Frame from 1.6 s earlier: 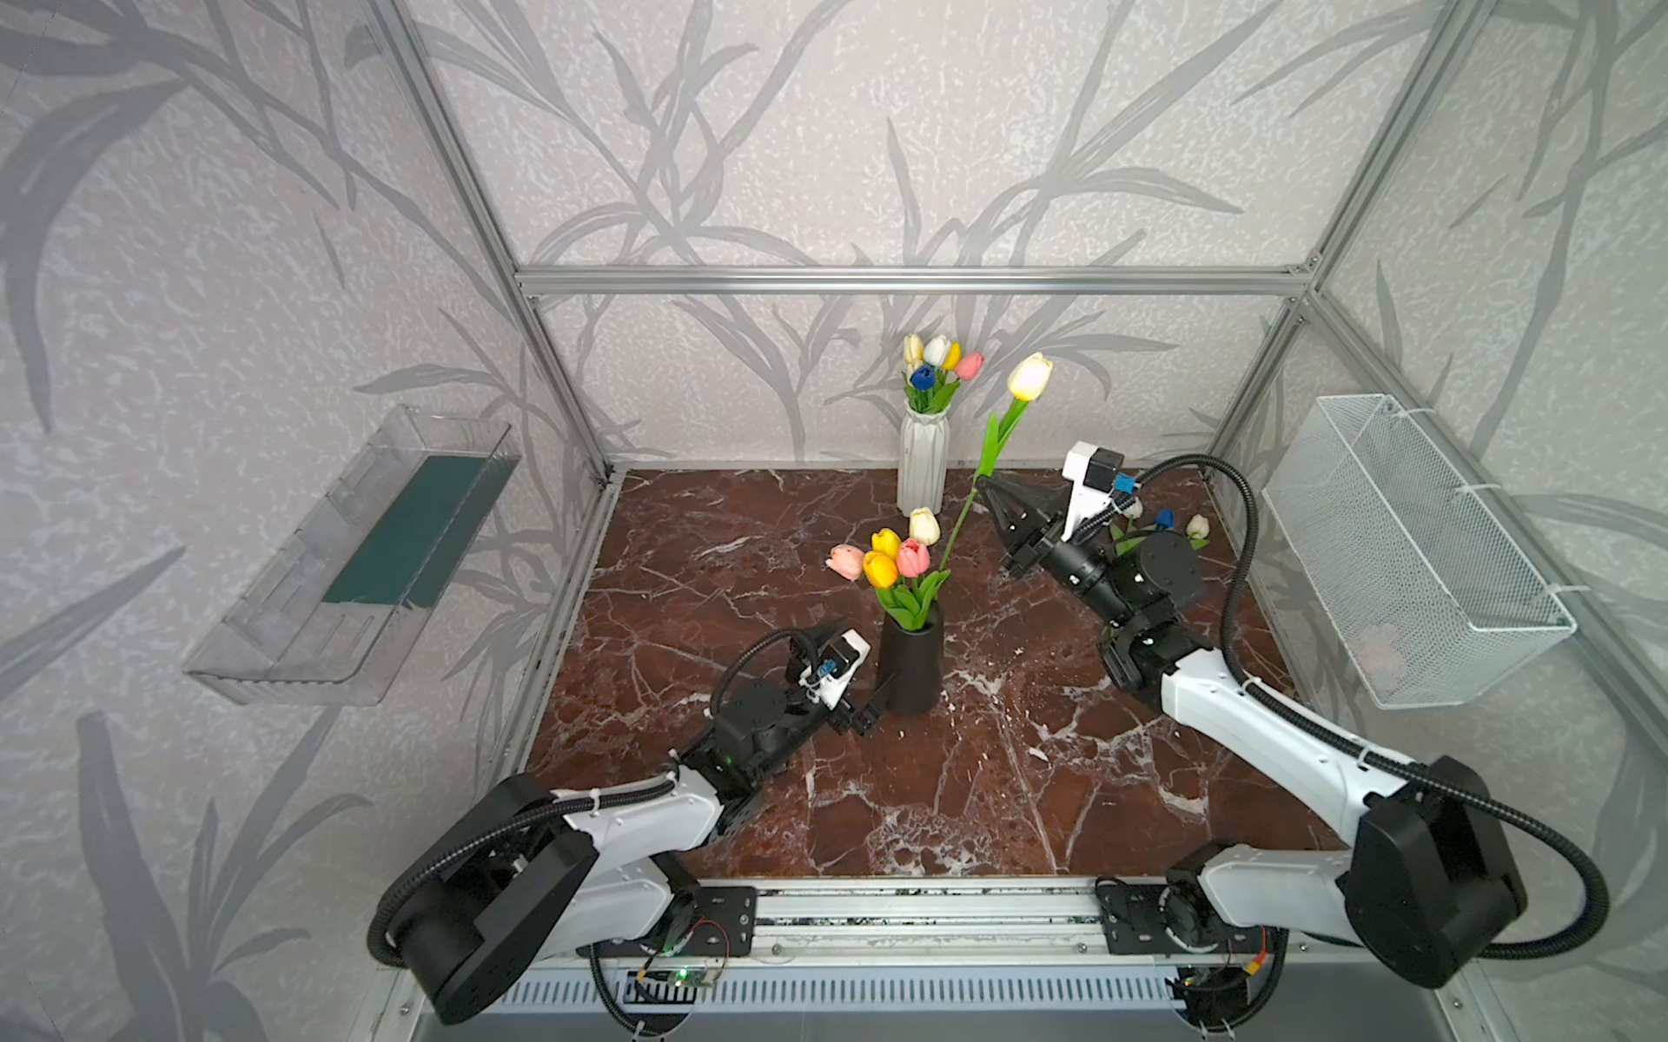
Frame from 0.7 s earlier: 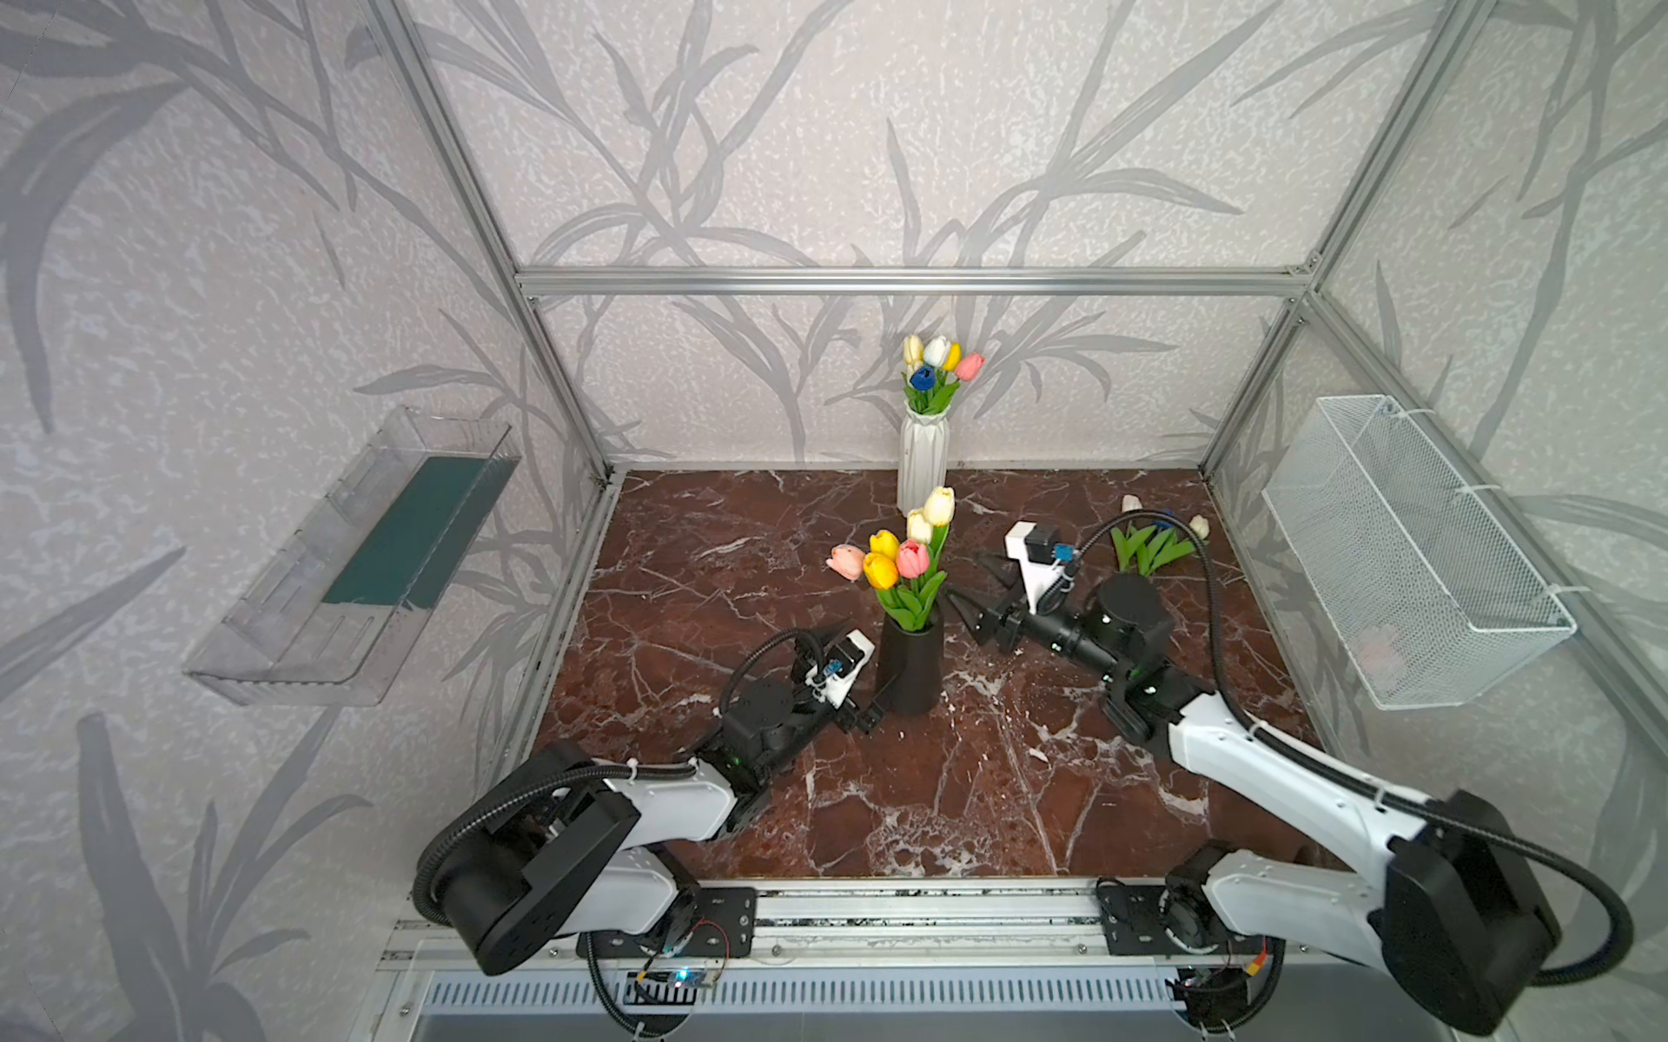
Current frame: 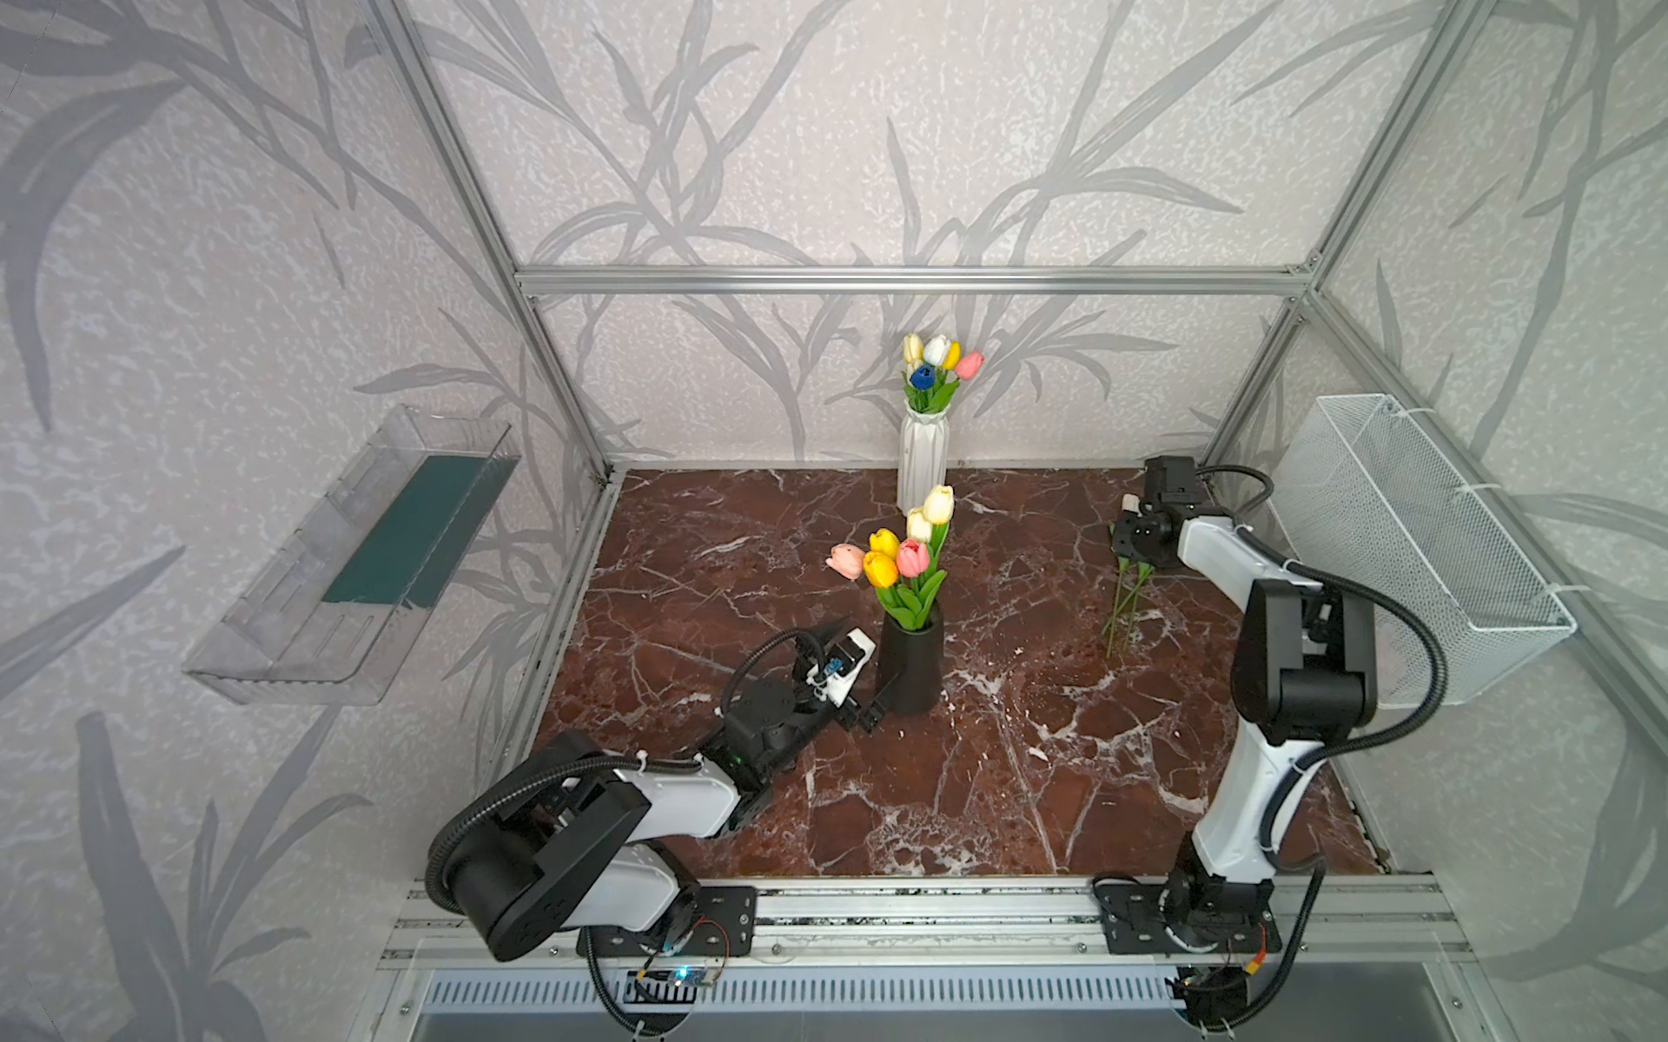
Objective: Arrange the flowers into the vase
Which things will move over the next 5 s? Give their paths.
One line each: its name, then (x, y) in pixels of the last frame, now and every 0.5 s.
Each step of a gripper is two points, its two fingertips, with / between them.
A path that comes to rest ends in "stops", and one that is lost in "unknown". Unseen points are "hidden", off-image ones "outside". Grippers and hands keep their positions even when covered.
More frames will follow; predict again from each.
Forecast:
white tulip: (1123, 565) (1113, 552) (1103, 539) (1071, 465) (1032, 454) (994, 463) (961, 500) (924, 566) (933, 589) stops
right gripper: (1113, 542)/(1131, 539) (1105, 538)/(1119, 534) (1096, 534)/(1106, 529) (1062, 492)/(1070, 487) (1009, 493)/(1016, 485) (971, 502)/(979, 494) (952, 528)/(958, 521) (941, 589)/(954, 578) (1009, 571)/(1055, 541) (1131, 541)/(1162, 534) (1126, 563)/(1159, 571)

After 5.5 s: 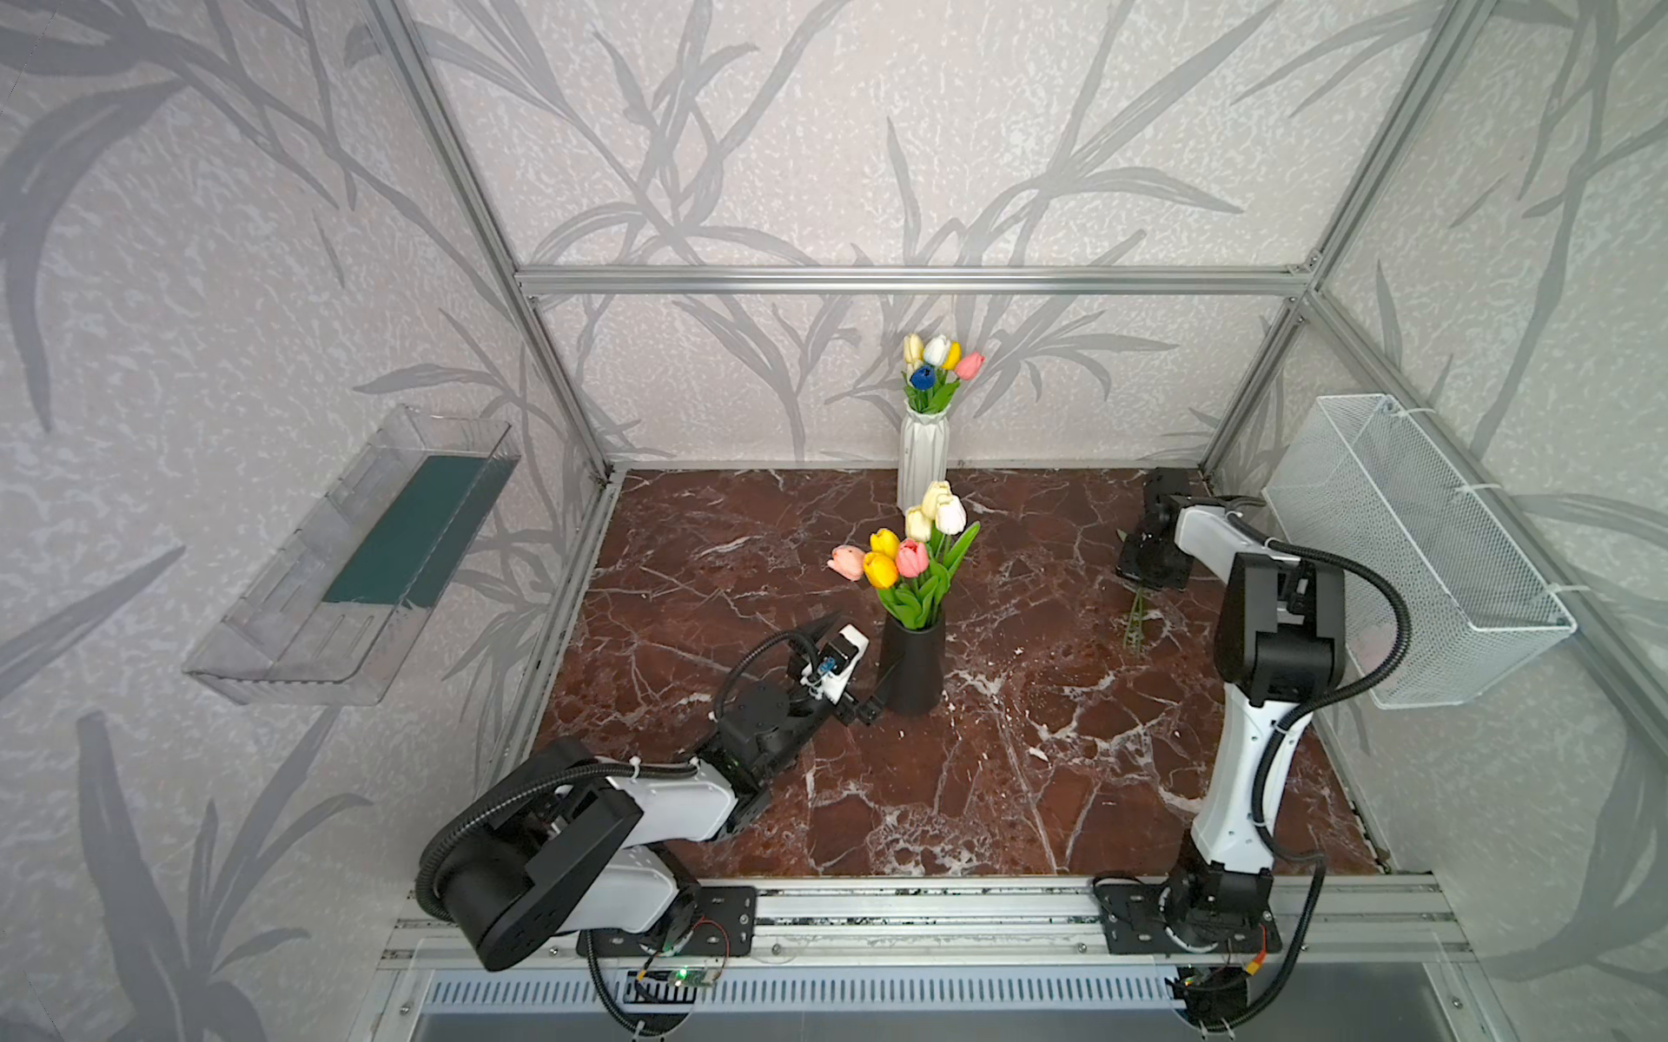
ivory tulip: (1147, 568) (1072, 572) (1019, 581) (1018, 591) (1016, 591) (1016, 591) (1016, 591) (1022, 589) (1037, 543) (1057, 461) (1005, 470)
blue tulip: (1142, 570) (1067, 575) (1013, 586) (1011, 602) stops
right gripper: (1129, 573)/(1152, 578) (1060, 584)/(1076, 586) (1007, 596)/(1023, 596) (1003, 603)/(1021, 603) (1003, 592)/(1023, 592) (1010, 572)/(1034, 572) (1008, 579)/(1032, 581) (1010, 593)/(1027, 594) (1023, 562)/(1034, 559) (1034, 506)/(1042, 499) (974, 515)/(982, 507)

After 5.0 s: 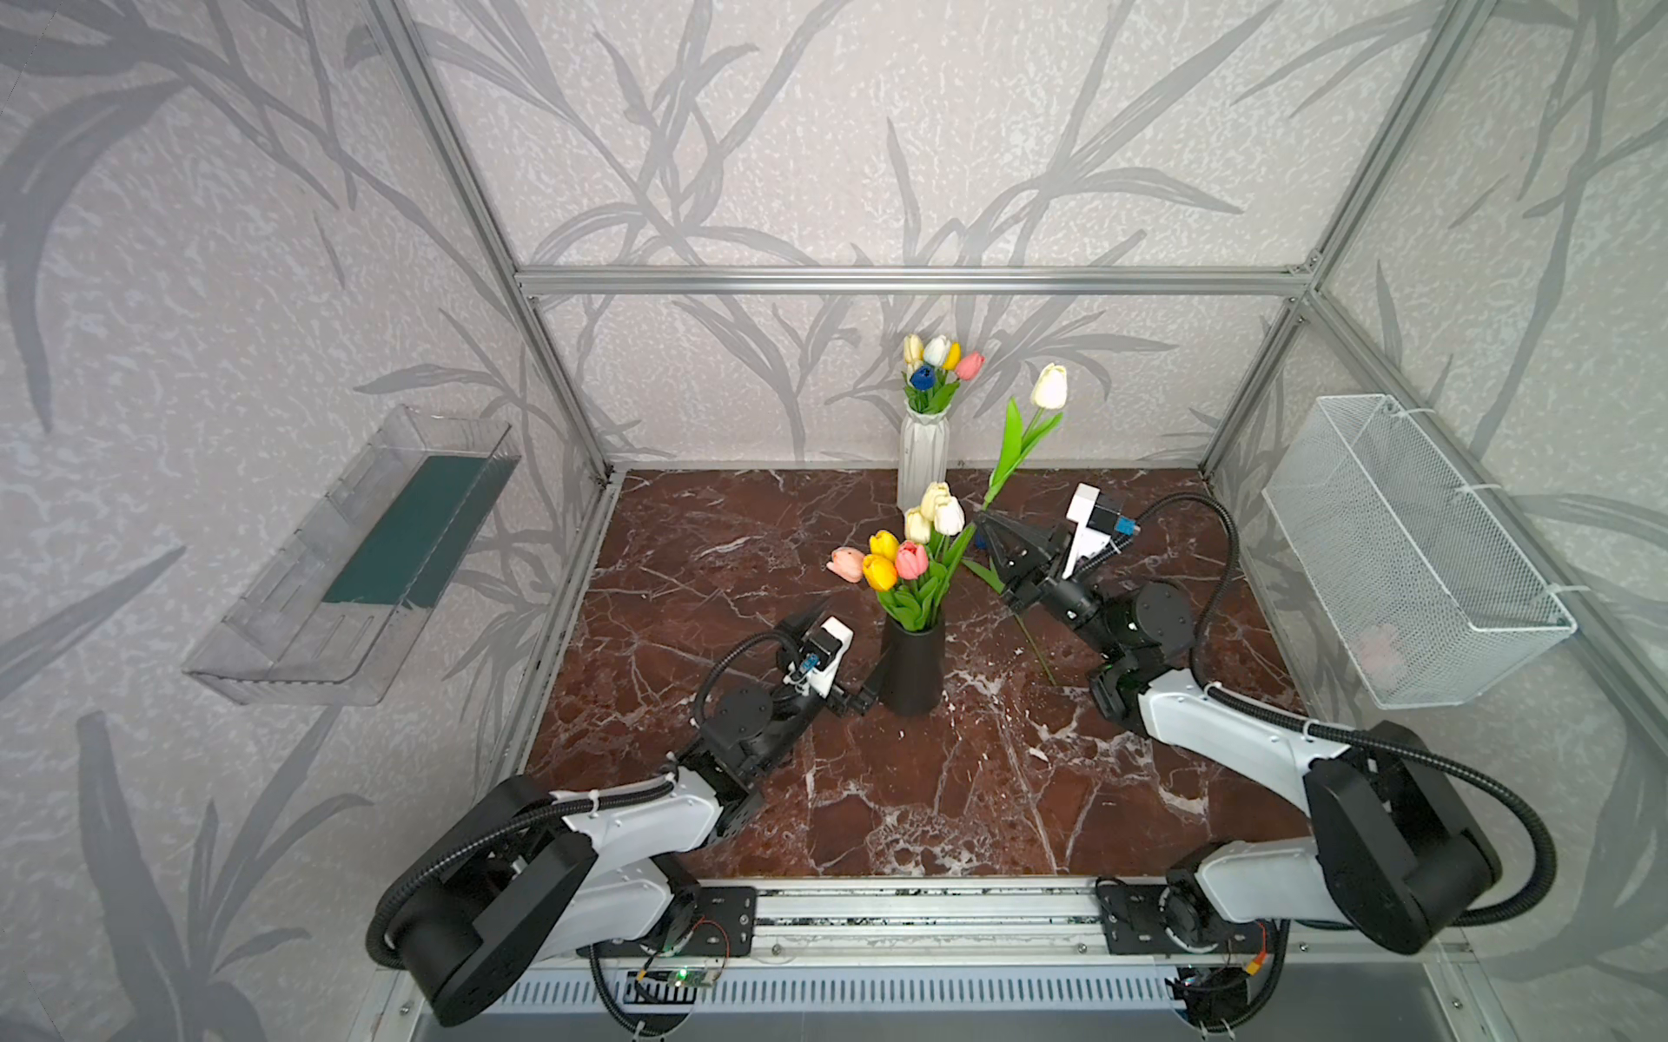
ivory tulip: (1001, 472) (959, 529) (940, 580) (943, 594) stops
blue tulip: (1011, 602) (1011, 602) (1011, 602) (1011, 602) (1011, 602) (1011, 602) (1014, 596) (1027, 569) (1019, 548) (990, 533) (965, 537)
right gripper: (970, 516)/(977, 508) (949, 570)/(956, 563) (950, 616)/(972, 594) (998, 616)/(1034, 589) (1031, 605)/(1055, 597) (1014, 600)/(1034, 598) (1001, 595)/(1016, 597) (1001, 589)/(1012, 585) (989, 581)/(997, 573) (965, 557)/(973, 550) (947, 561)/(955, 553)

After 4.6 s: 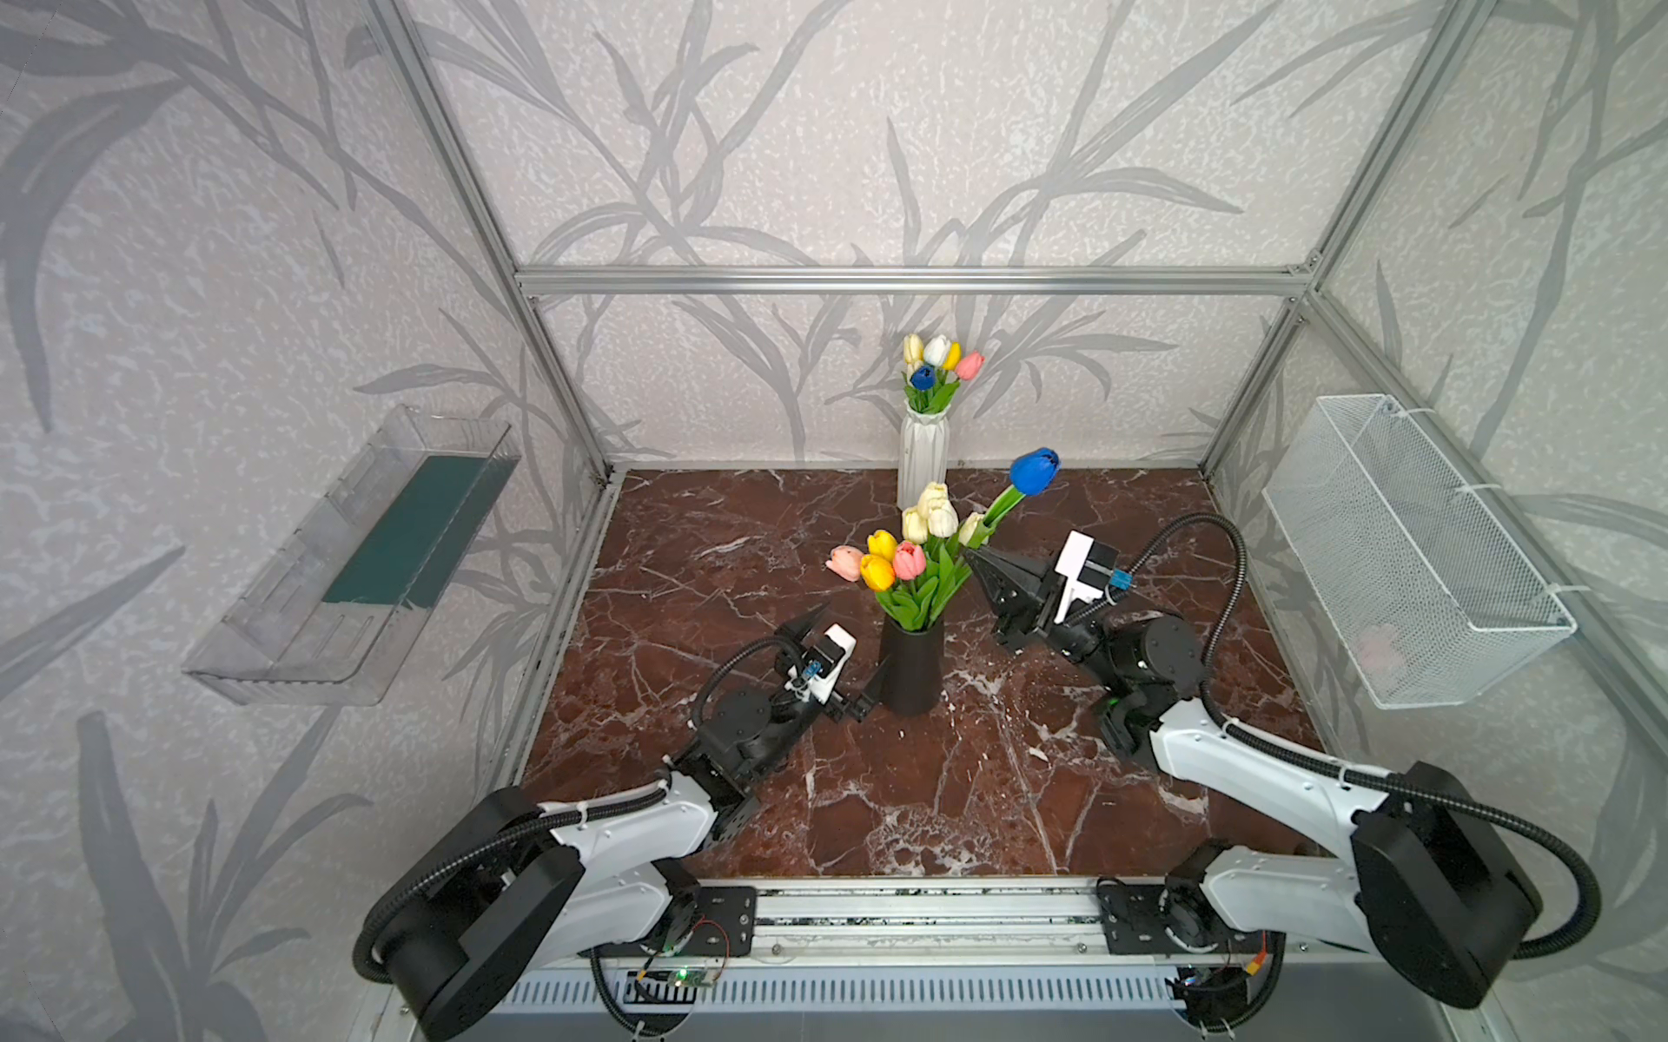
cream tulip: (923, 581) (923, 581) (920, 583) (918, 585) (922, 586) (906, 561) (881, 516) (860, 469) (838, 421) stops
white tulip: (928, 591) (928, 591) (927, 592) (926, 594) (930, 596) (914, 570) (888, 524) (865, 476) (841, 429) stops
ivory tulip: (943, 594) (943, 594) (941, 595) (939, 596) (943, 600) (927, 575) (900, 528) (875, 480) (849, 432) stops
blue tulip: (988, 529) (959, 539) (943, 582) (927, 624) (925, 642) (912, 614) (889, 562) (869, 509) (848, 456) stops
black vase: (910, 662) (910, 662) (910, 662) (910, 662) (911, 660) (898, 632) (878, 586) (859, 537) (840, 489) stops
left gripper: (821, 610)/(871, 711) (821, 610)/(871, 711) (841, 608)/(889, 704) (860, 607)/(907, 696) (880, 615)/(926, 684) (873, 595)/(919, 651) (852, 553)/(898, 601) (834, 510)/(880, 548) (817, 467)/(861, 495) (771, 502)/(824, 522) (719, 555)/(782, 569)
right gripper: (962, 552)/(970, 544) (943, 563)/(951, 555) (953, 600)/(973, 578) (963, 636)/(995, 600) (976, 653)/(1016, 613) (983, 649)/(1023, 610) (987, 643)/(1032, 605) (995, 639)/(1048, 601) (1002, 634)/(1065, 597) (1022, 630)/(1087, 602) (1044, 627)/(1109, 609)

